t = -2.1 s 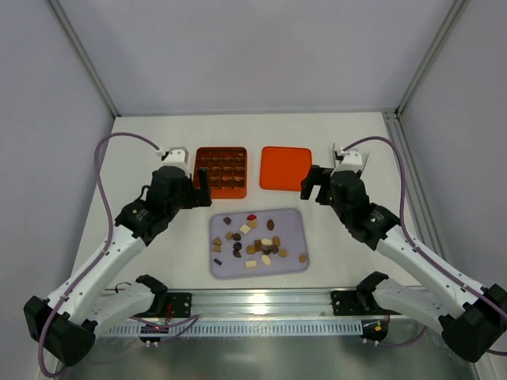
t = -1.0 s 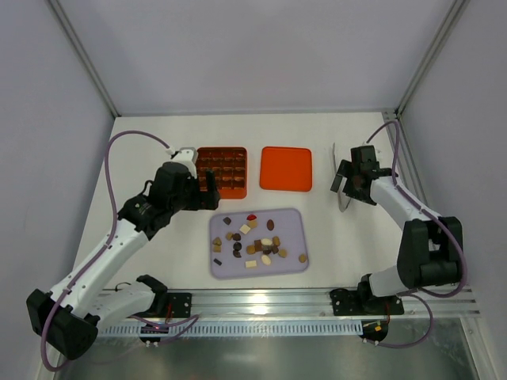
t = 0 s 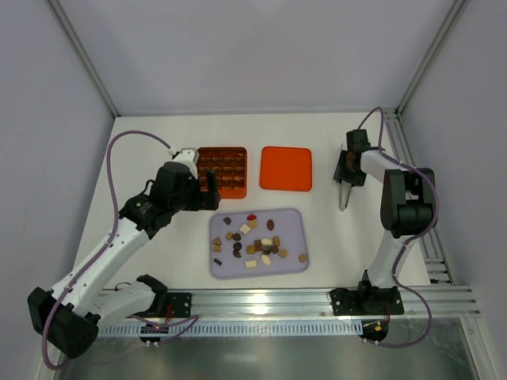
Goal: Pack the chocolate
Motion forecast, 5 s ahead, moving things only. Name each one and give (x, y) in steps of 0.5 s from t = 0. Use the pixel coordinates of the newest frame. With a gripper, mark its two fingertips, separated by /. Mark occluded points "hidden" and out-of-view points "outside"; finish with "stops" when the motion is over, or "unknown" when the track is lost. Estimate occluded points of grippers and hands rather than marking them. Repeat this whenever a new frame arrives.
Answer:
metal tongs: (346, 176) (346, 174) (337, 183) (320, 202) (301, 220) (292, 229) (289, 231) (288, 232) (288, 231) (281, 217) (260, 187)
brown oval chocolate: (270, 225) (270, 225) (270, 225) (270, 225) (270, 225) (270, 225) (270, 225) (270, 225) (270, 222) (263, 209) (242, 178)
robot's right gripper: (339, 182)/(351, 185) (339, 181)/(349, 184) (335, 185)/(344, 186) (317, 203)/(326, 203) (298, 227)/(307, 224) (290, 235)/(300, 232) (287, 237)/(297, 234) (287, 239)/(296, 235) (287, 236)/(295, 233) (285, 228)/(291, 226) (259, 188)/(266, 185)

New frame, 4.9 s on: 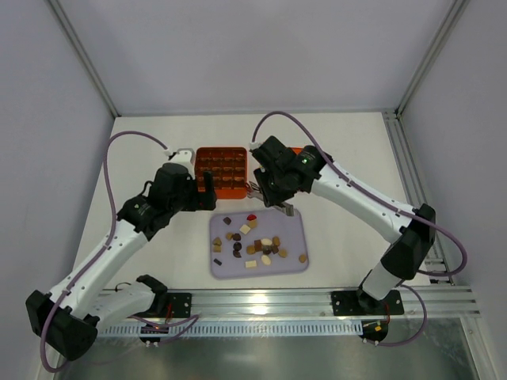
metal tongs: (269, 198) (240, 162) (227, 156) (220, 160) (220, 162) (231, 162) (268, 188) (282, 224) (278, 227) (275, 230) (271, 233)
brown oval chocolate: (250, 188) (223, 152) (212, 146) (205, 150) (204, 154) stops
robot's left gripper: (187, 195)/(216, 196) (172, 188)/(202, 186) (168, 187)/(198, 184) (167, 187)/(198, 184) (168, 188)/(198, 184) (167, 187)/(198, 184) (169, 188)/(199, 184) (172, 189)/(202, 186) stops
robot's right gripper: (268, 203)/(275, 200) (237, 162)/(244, 160) (224, 158)/(230, 156) (219, 167)/(225, 165) (218, 168)/(226, 165) (225, 165)/(234, 162) (265, 196)/(274, 192) (278, 233)/(286, 228) (275, 236)/(284, 231) (270, 236)/(279, 231) (269, 237)/(277, 232)

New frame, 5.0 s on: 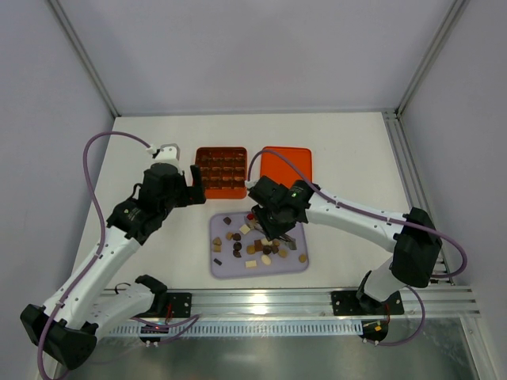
metal tongs: (271, 233) (271, 230) (270, 227) (267, 220) (250, 193) (239, 170) (233, 163) (232, 164) (233, 161) (258, 187) (264, 220)
caramel square chocolate: (252, 224) (252, 221) (252, 219) (249, 211) (234, 183) (225, 159) (219, 152) (217, 155) stops
robot's right gripper: (269, 237)/(277, 232) (269, 237)/(278, 232) (270, 237)/(277, 233) (269, 230)/(276, 226) (248, 197)/(255, 194) (236, 173)/(243, 170) (231, 169)/(237, 166) (228, 169)/(237, 166) (228, 168)/(238, 165) (255, 183)/(265, 179) (264, 232)/(273, 226)

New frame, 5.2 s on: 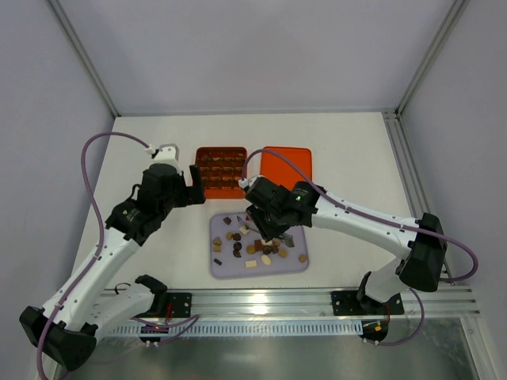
metal tongs: (265, 230) (264, 234) (262, 228) (261, 221) (259, 212) (253, 194) (247, 176) (242, 162) (241, 166) (244, 189) (243, 211)
white square chocolate: (245, 229) (245, 229) (243, 221) (241, 213) (239, 203) (235, 184) (232, 165) (229, 153) stops
robot's right gripper: (264, 236)/(273, 230) (263, 239)/(272, 233) (263, 243)/(272, 236) (264, 242)/(270, 237) (259, 214)/(266, 210) (245, 172)/(252, 169) (242, 168)/(248, 166) (240, 168)/(248, 165) (237, 157)/(246, 154) (251, 172)/(261, 168) (244, 220)/(252, 214)

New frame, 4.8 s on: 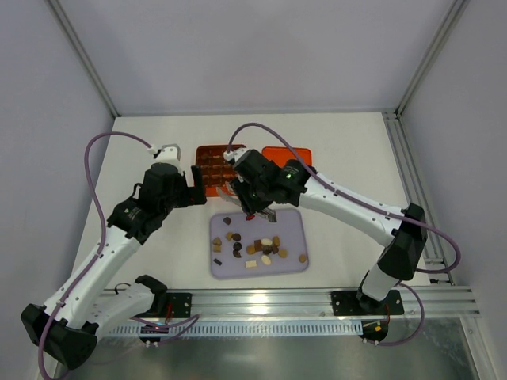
metal tongs: (245, 203) (241, 220) (243, 223) (245, 226) (247, 222) (255, 192) (256, 157) (256, 160) (256, 160) (257, 159) (268, 178)
dark square chocolate: (227, 221) (227, 221) (227, 221) (227, 221) (230, 213) (239, 183) (242, 146) (244, 150) (242, 151) stops
robot's right gripper: (246, 207)/(255, 202) (242, 226)/(251, 219) (244, 229)/(252, 223) (245, 233)/(253, 227) (247, 231)/(252, 227) (258, 193)/(263, 191) (253, 163)/(259, 162) (253, 165)/(258, 163) (252, 164)/(259, 162) (251, 163)/(259, 161) (264, 181)/(272, 178)

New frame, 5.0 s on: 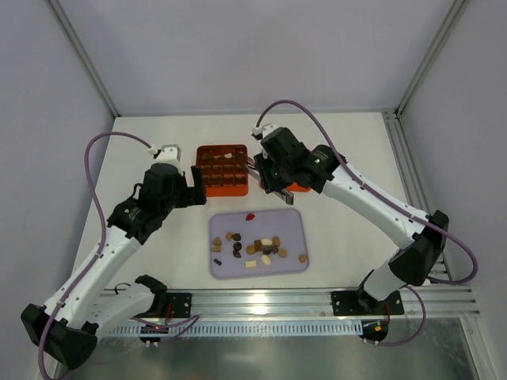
metal tongs: (269, 180) (257, 222) (256, 236) (259, 241) (260, 242) (261, 242) (261, 237) (261, 232) (258, 218) (239, 179) (226, 170)
dark round chocolate: (237, 237) (237, 237) (237, 236) (237, 236) (238, 235) (239, 235) (240, 231) (241, 227) (237, 212) (218, 170) (208, 159)
robot's right gripper: (263, 185)/(271, 182) (254, 234)/(262, 227) (256, 243)/(265, 235) (259, 246)/(267, 238) (259, 247)/(267, 239) (260, 247)/(267, 239) (261, 245)/(267, 240) (263, 236)/(268, 232) (259, 225)/(265, 221) (238, 184)/(244, 181) (225, 174)/(230, 171)

